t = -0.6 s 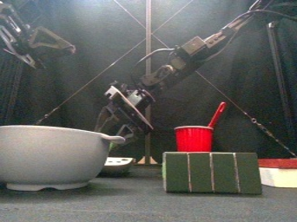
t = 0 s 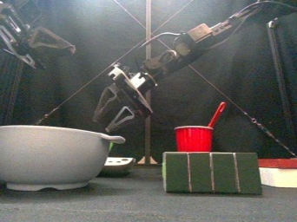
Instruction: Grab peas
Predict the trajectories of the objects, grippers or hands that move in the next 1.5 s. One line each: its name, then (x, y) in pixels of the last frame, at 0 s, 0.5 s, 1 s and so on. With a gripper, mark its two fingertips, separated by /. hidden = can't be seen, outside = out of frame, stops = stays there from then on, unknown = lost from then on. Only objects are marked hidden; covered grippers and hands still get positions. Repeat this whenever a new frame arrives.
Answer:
right gripper: (95, 121)/(107, 131) (91, 127)/(104, 135) (87, 141)/(106, 146) (90, 149)/(105, 153)

